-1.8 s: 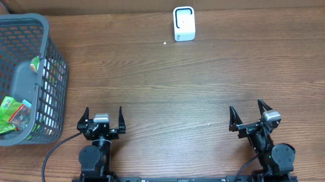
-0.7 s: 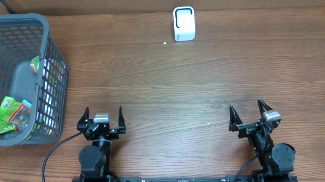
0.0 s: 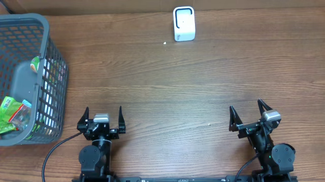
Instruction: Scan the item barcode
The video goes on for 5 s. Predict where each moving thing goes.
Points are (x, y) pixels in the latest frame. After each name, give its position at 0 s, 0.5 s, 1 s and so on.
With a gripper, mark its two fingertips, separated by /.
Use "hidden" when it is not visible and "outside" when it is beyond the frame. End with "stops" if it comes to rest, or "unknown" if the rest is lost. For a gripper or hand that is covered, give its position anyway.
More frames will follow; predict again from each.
robot's left gripper: (90, 108)/(117, 108) (90, 108)/(117, 108) (90, 108)/(117, 108) (90, 108)/(117, 108) (90, 108)/(117, 107) (93, 107)/(120, 107) (86, 107)/(116, 107) (80, 90)/(112, 88) (88, 72)/(119, 73) (96, 62)/(125, 62) (112, 59)/(134, 57)

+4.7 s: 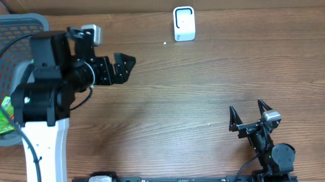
green snack bag: (15, 117) (15, 117) (15, 117) (15, 117) (15, 117) (15, 117) (15, 117) (15, 117) (21, 115) (16, 106) (22, 102)
teal packet: hidden hidden (29, 110) (29, 110) (29, 110) (29, 110) (29, 110) hidden hidden (19, 92) (36, 88)
robot's left gripper: (105, 63)/(132, 61) (95, 59)/(120, 52) outside/(16, 61) outside/(6, 79) (2, 109)/(19, 84) (11, 115)/(29, 94) (16, 116)/(34, 96) (28, 119)/(35, 112) (30, 114)/(30, 114) (3, 89)/(3, 89) (16, 97)/(16, 97)

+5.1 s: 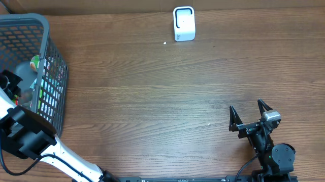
robot's left gripper: (19, 99)/(19, 99) (14, 109)/(31, 89) (29, 112)/(37, 98) (30, 104)/(30, 104) outside (12, 112)/(20, 92) (28, 121)/(34, 101) (33, 112)/(33, 112) (11, 98)/(11, 98) outside outside/(7, 67)

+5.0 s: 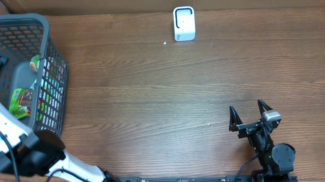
green snack bag: (28, 102) (28, 102) (28, 102) (28, 102) (8, 84) (36, 51) (108, 56) (155, 80) (169, 91) stops
robot's left gripper: outside/(5, 66) (16, 107)/(26, 85) (32, 116)/(41, 97) (36, 107)/(36, 107) (4, 86)/(4, 86) (29, 53)/(29, 53) (112, 66)/(113, 66) (155, 86)/(155, 86) (155, 87)/(171, 85) (95, 46)/(115, 37) (12, 74)/(27, 55)

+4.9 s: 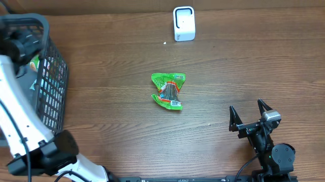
teal packet: (42, 86) (42, 86) (42, 86) (42, 86) (42, 86) hidden (10, 51) (38, 35) (114, 70) (137, 93) (137, 98)
robot's left gripper: (22, 66)/(38, 48) (21, 85)/(33, 69) (34, 92)/(45, 76) (38, 96)/(51, 79) (46, 94)/(52, 87) (42, 86)/(43, 86) (5, 53)/(5, 53) (57, 52)/(57, 52) (126, 82)/(126, 82) (130, 96)/(138, 97) (122, 90)/(137, 89)

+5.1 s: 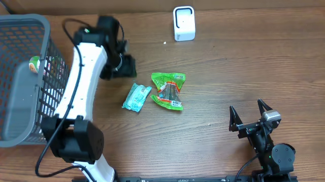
white tube with gold cap: (49, 107) hidden hidden (49, 107) (49, 107) (49, 107) (44, 107) (31, 106) (18, 66) (64, 39) (101, 50)
robot's left gripper: (117, 76)/(134, 75) (63, 56)/(83, 48) outside/(2, 86) outside/(11, 95) (28, 114)/(40, 100) (47, 124)/(58, 112) (49, 118)/(52, 115) (34, 113)/(36, 110) (8, 60)/(10, 59) (71, 36)/(75, 35) (103, 71)/(104, 71)

